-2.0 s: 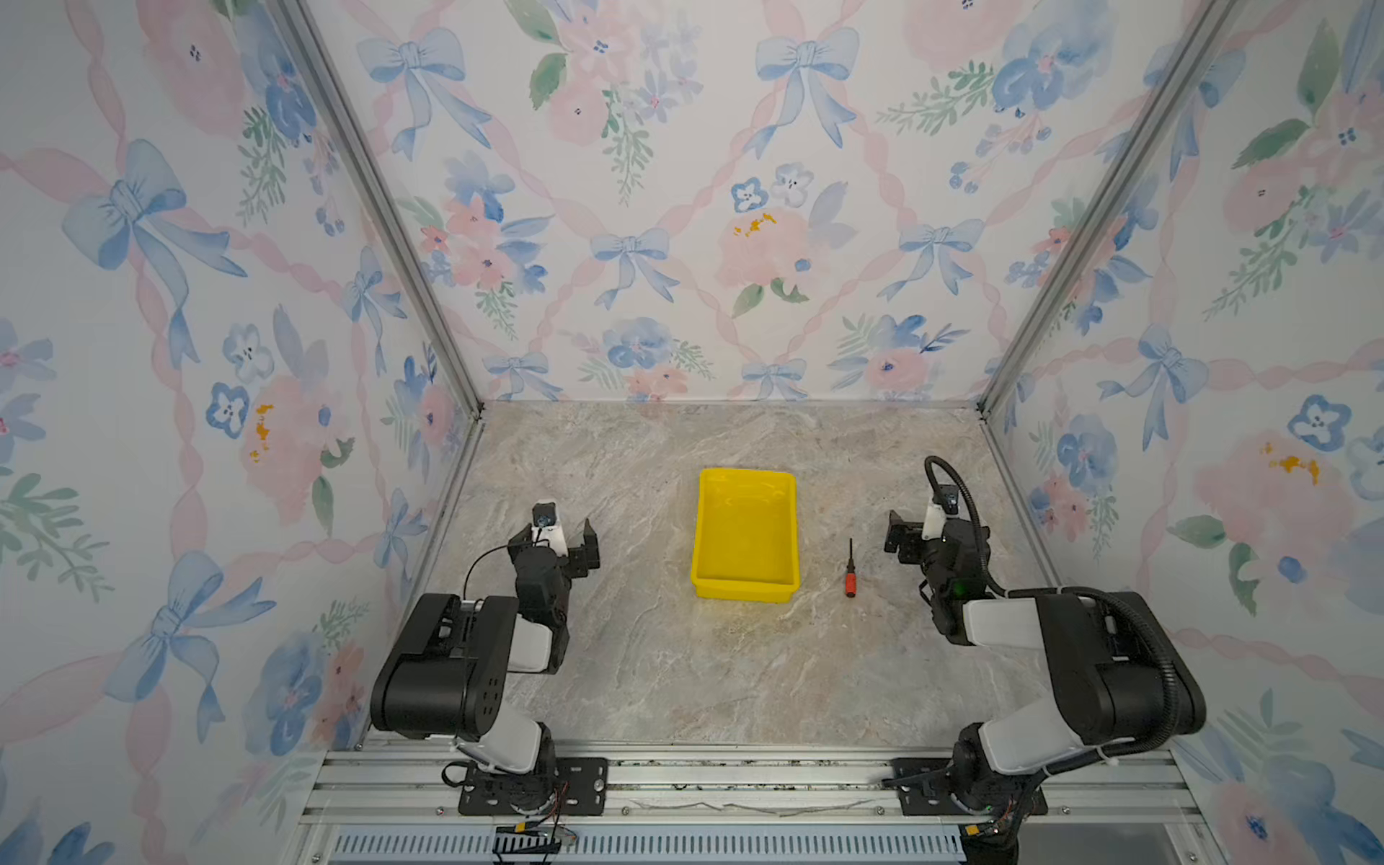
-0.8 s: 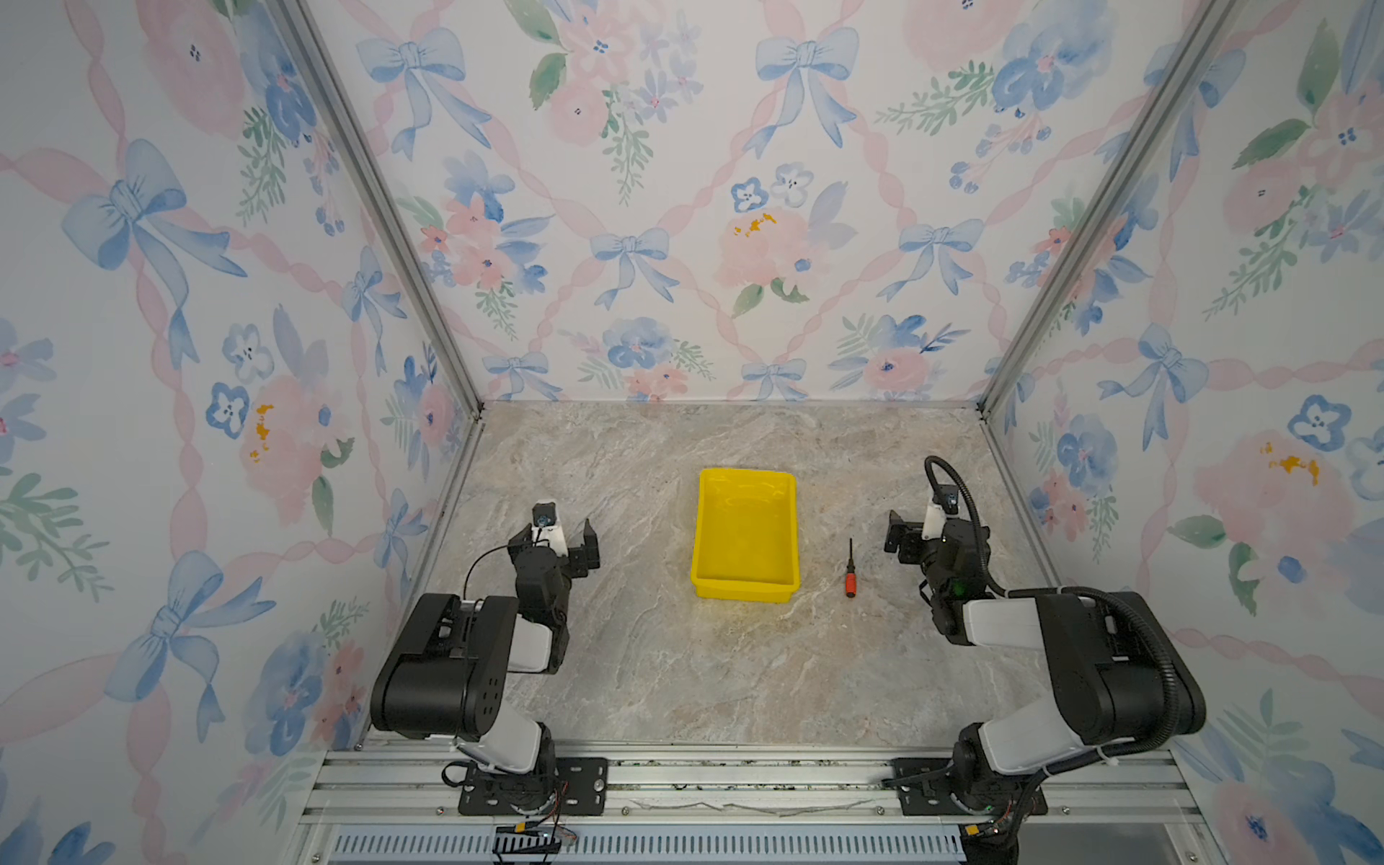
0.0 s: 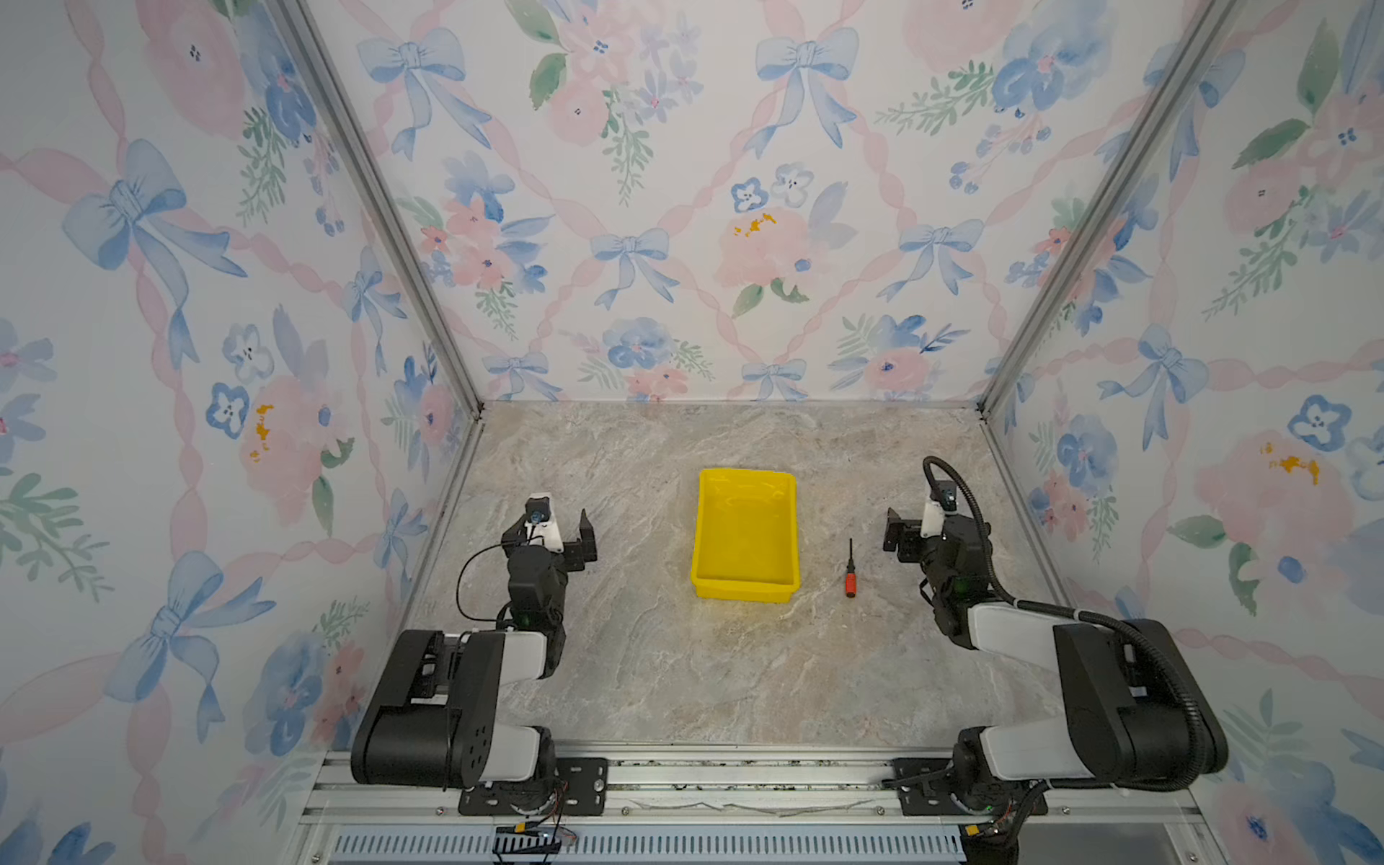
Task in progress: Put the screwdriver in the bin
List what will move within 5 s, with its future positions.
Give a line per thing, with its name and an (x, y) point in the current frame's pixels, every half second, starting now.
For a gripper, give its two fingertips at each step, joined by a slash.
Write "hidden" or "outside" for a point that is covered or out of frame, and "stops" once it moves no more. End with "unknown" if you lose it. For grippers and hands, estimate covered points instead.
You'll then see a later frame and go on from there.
robot's left gripper: (529, 514)/(582, 511) (530, 520)/(583, 517) (532, 511)/(584, 503) (568, 520)/(616, 514) (606, 538)/(650, 528) (602, 547)/(648, 536) (617, 547)/(663, 542) (623, 547)/(669, 546) (619, 556)/(665, 554) stops
robot's right gripper: (889, 511)/(942, 512) (886, 516)/(939, 515) (887, 483)/(944, 490) (882, 512)/(937, 530) (836, 549)/(888, 560) (823, 563)/(876, 572) (828, 571)/(870, 578) (835, 580)/(862, 585) (844, 583)/(853, 585) (841, 574)/(850, 576) (822, 534)/(831, 535)

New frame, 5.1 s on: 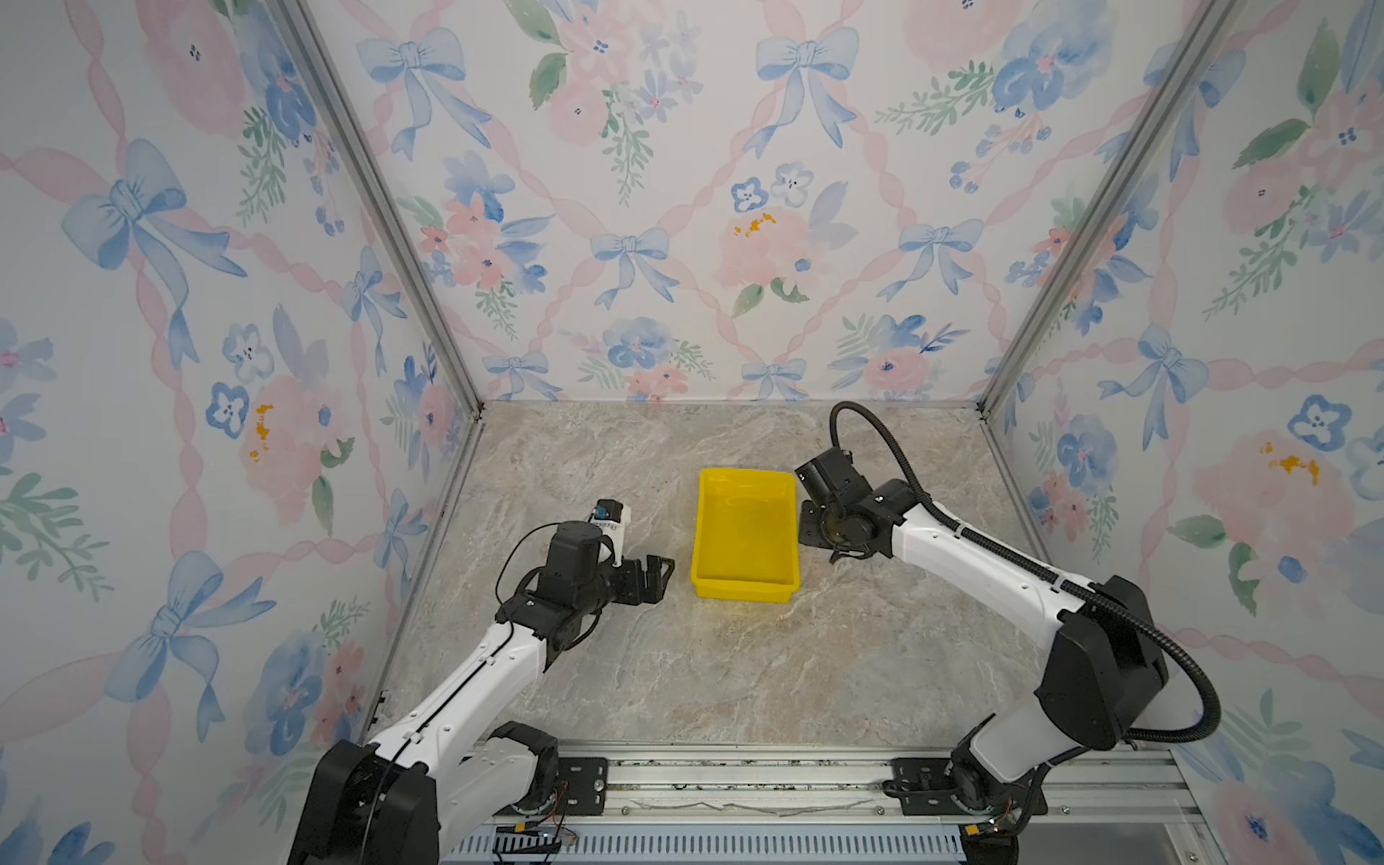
robot's left gripper: (627, 558)/(671, 562) (659, 567)/(698, 596) (660, 568)/(699, 599) (659, 568)/(699, 599) (660, 568)/(699, 599) (661, 569)/(699, 601) (660, 569)/(699, 600) (658, 567)/(698, 598) (647, 556)/(690, 587) (644, 556)/(688, 586) (625, 547)/(673, 569)
robot's right gripper: (815, 528)/(824, 529) (779, 524)/(788, 525) (742, 532)/(750, 533) (726, 549)/(734, 550) (717, 552)/(725, 553) (710, 554)/(718, 556) (708, 554)/(718, 556) (706, 551)/(723, 555) (707, 526)/(736, 531) (754, 499)/(809, 504) (860, 513)/(920, 523)

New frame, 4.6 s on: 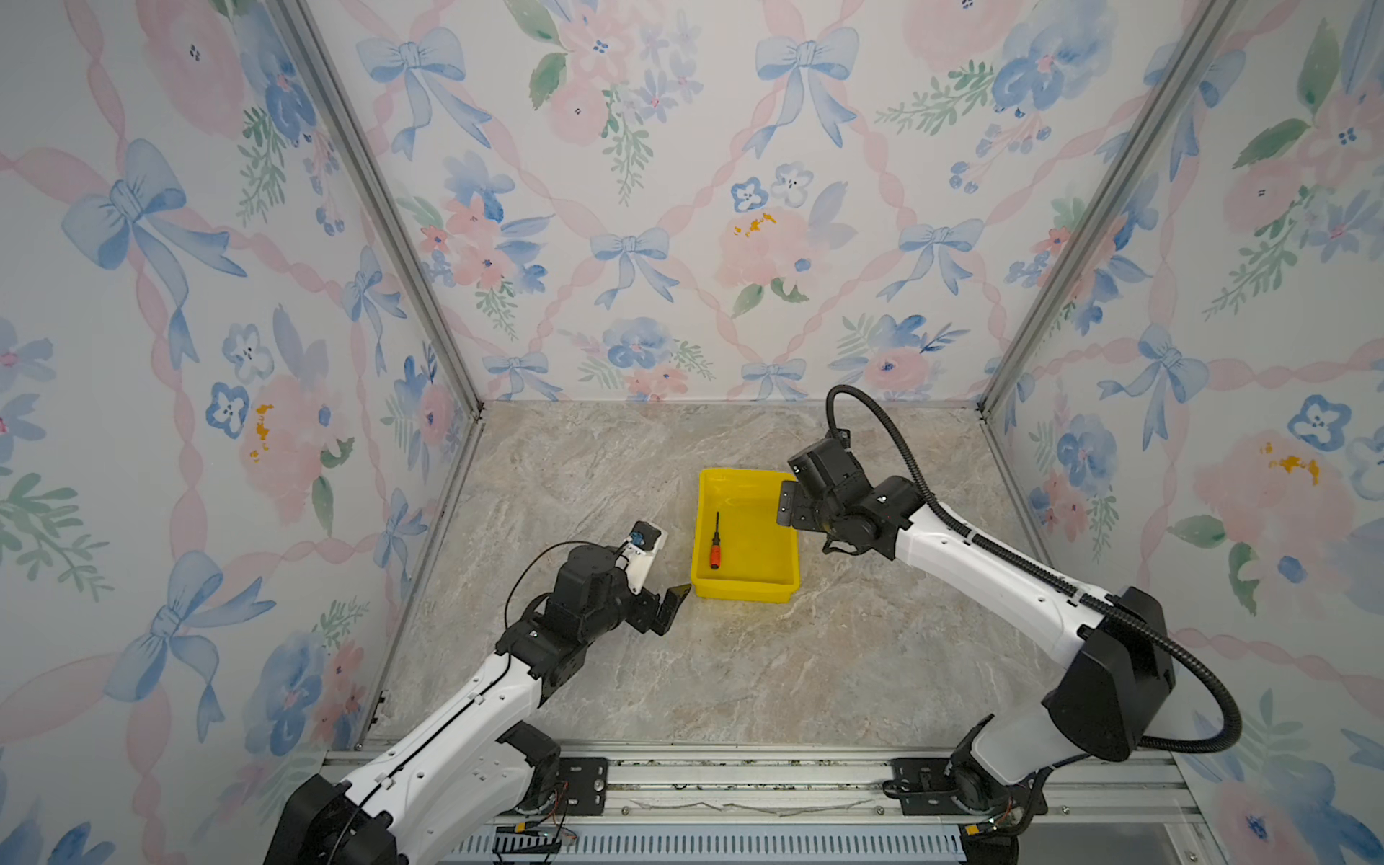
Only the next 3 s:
robot's left gripper: (645, 556)/(688, 585) (614, 542)/(665, 561) (562, 549)/(616, 552) (535, 564)/(589, 566) (542, 551)/(594, 554) (549, 517)/(599, 520) (539, 519)/(590, 520)
robot's right gripper: (789, 499)/(845, 506) (879, 518)/(938, 532) (904, 536)/(960, 553) (914, 569)/(974, 576) (918, 557)/(977, 567) (909, 519)/(964, 529) (896, 516)/(949, 521)

